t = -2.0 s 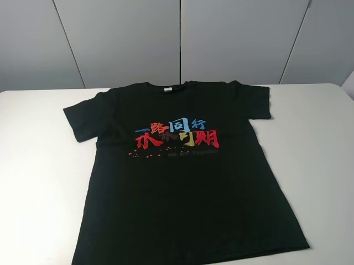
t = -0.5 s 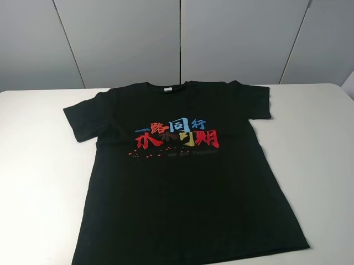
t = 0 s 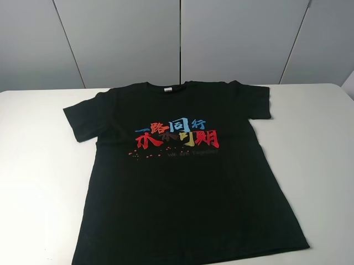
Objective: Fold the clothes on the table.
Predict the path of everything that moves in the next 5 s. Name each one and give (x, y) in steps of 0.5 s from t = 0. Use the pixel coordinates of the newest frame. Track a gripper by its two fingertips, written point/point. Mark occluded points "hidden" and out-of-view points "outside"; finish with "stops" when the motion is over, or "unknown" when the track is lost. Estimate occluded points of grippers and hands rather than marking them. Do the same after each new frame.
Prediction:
left gripper: outside outside outside outside outside outside (79, 116)/(77, 105) (87, 127)/(86, 115) (98, 141)/(98, 128) (108, 154)/(108, 139) (108, 154)/(109, 139)
right gripper: outside outside outside outside outside outside (242, 110)/(237, 103) (240, 117)/(236, 110) (238, 127)/(234, 119) (236, 136)/(233, 126) (239, 139)/(235, 128)

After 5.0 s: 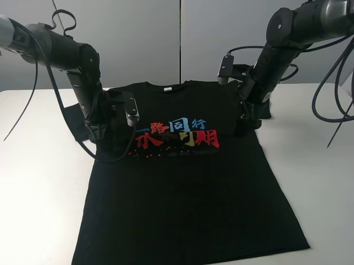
black printed T-shirt: (181, 172) (181, 172) (181, 172) (181, 172) (181, 172) (181, 172) (182, 172) (183, 171) (186, 162) (189, 145) (192, 128)
left gripper: (108, 154)/(109, 139) (111, 155)/(112, 140) (112, 156)/(113, 141) (112, 156)/(113, 141) (111, 157)/(113, 142) (111, 157)/(113, 142) (110, 155)/(112, 143) (110, 151)/(111, 146) (109, 138)/(110, 135) (108, 116)/(109, 113) (108, 95)/(109, 92)
right gripper: (238, 138)/(235, 127) (243, 148)/(240, 135) (246, 149)/(242, 136) (242, 149)/(239, 136) (240, 151)/(237, 137) (241, 151)/(238, 138) (243, 151)/(239, 139) (242, 147)/(241, 142) (248, 132)/(246, 129) (257, 108)/(256, 105) (266, 85)/(264, 82)

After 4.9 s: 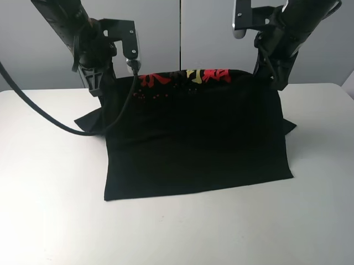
black printed T-shirt: (192, 132) (194, 105) (196, 78) (195, 65) (186, 110) (183, 125) (185, 129) (186, 132) (184, 131) (181, 128) (180, 127)
left gripper: (107, 98)/(108, 96) (110, 76)/(111, 74) (112, 54)/(114, 52) (111, 47)/(113, 44) (96, 98)/(98, 95) (93, 103)/(95, 101) (100, 110)/(102, 108) (107, 117)/(109, 115) (109, 114)/(112, 112) (111, 109)/(114, 106) (110, 111)/(106, 109)
right gripper: (265, 87)/(263, 84) (270, 71)/(268, 68) (275, 54)/(274, 51) (276, 52)/(275, 49) (262, 106)/(261, 103) (266, 144)/(265, 141) (267, 135)/(265, 132) (268, 127)/(266, 124) (255, 121)/(253, 118) (239, 115)/(237, 113) (230, 111)/(237, 109)

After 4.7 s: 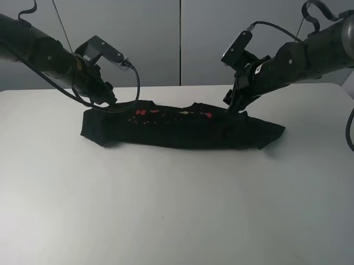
black printed T-shirt: (180, 127) (180, 127) (180, 127) (180, 127) (180, 127) (180, 127) (180, 127) (179, 127) (176, 127) (174, 127) (173, 121)
left gripper: (112, 107)/(114, 103) (108, 114)/(100, 113) (104, 121)/(85, 123) (103, 127)/(81, 130) (103, 131)/(82, 134) stops
right gripper: (232, 113)/(230, 110) (228, 110)/(242, 108) (225, 107)/(255, 106) (225, 111)/(259, 113) (226, 119)/(258, 122) (225, 125)/(257, 127) (225, 130)/(256, 132) (228, 131)/(252, 132) (237, 132)/(243, 132) (235, 131)/(240, 132) (227, 104)/(232, 106)

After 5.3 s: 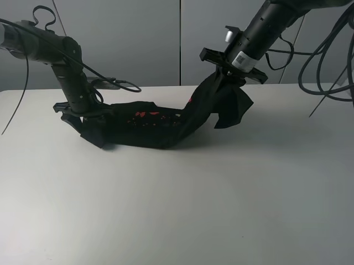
black printed T-shirt: (170, 118) (150, 120) (138, 122) (132, 123) (131, 122) (131, 123) (131, 123) (130, 123) (129, 123) stops
left gripper: (103, 131)/(82, 134) (103, 131)/(82, 134) (103, 131)/(82, 134) (103, 131)/(82, 134) (103, 131)/(82, 134) (103, 131)/(82, 134) (103, 122)/(79, 124) (102, 105)/(75, 106) (100, 81)/(73, 79) (96, 78)/(69, 77) (93, 78)/(64, 76)
right gripper: (217, 87)/(222, 89) (183, 90)/(187, 93) (155, 97)/(159, 100) (133, 105)/(136, 109) (129, 99)/(132, 103) (128, 105)/(131, 109) (127, 104)/(131, 111) (122, 99)/(130, 112) (113, 91)/(128, 114) (100, 91)/(121, 110) (111, 88)/(136, 95)

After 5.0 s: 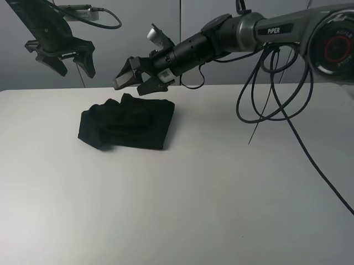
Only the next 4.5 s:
left gripper: (92, 78)/(64, 76) (85, 81)/(57, 79) (38, 82)/(2, 80) outside outside outside outside outside outside outside
right gripper: (114, 87)/(139, 93) (170, 98)/(195, 86) (214, 96)/(245, 79) (276, 98)/(308, 87) (338, 113)/(353, 102) outside outside outside outside outside

